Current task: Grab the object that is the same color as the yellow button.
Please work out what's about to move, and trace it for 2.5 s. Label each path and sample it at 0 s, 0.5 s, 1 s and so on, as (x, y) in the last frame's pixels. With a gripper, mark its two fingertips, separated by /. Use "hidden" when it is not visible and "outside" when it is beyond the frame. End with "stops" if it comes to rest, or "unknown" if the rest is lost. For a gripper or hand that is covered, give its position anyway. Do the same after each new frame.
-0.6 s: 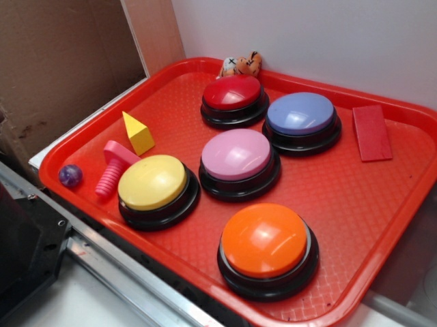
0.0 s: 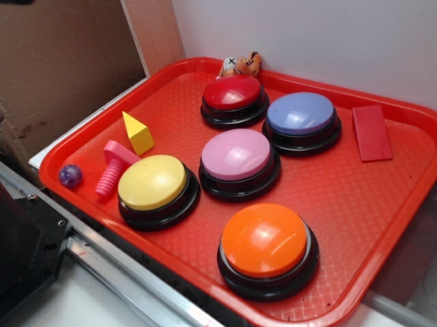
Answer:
yellow triangular block: (139, 134) (139, 134) (139, 134) (140, 134) (142, 112) (132, 69)
robot's right gripper: outside (52, 52)/(104, 41) (96, 109)/(146, 96) (133, 141)/(178, 131) (147, 135)/(173, 131) (145, 70)/(171, 68)

